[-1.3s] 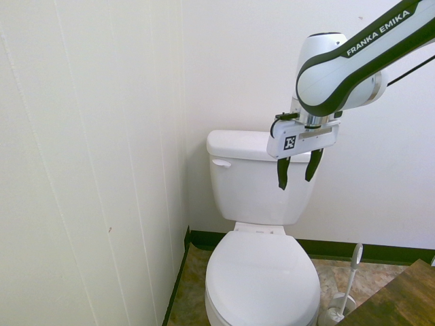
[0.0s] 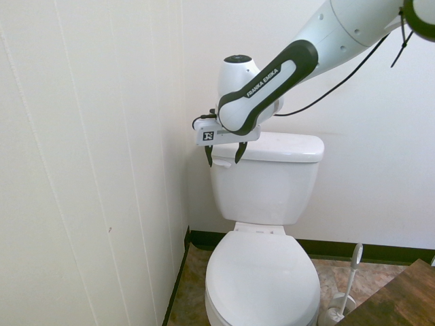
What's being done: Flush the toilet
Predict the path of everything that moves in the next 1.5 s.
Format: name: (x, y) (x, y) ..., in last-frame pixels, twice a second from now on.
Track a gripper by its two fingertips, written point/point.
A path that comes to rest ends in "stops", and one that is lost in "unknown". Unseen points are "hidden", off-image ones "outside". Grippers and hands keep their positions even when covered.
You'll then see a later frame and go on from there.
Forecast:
robot gripper: (211, 166)/(237, 163) (210, 160)/(232, 158) (213, 159)/(227, 158) (215, 159)/(224, 158)

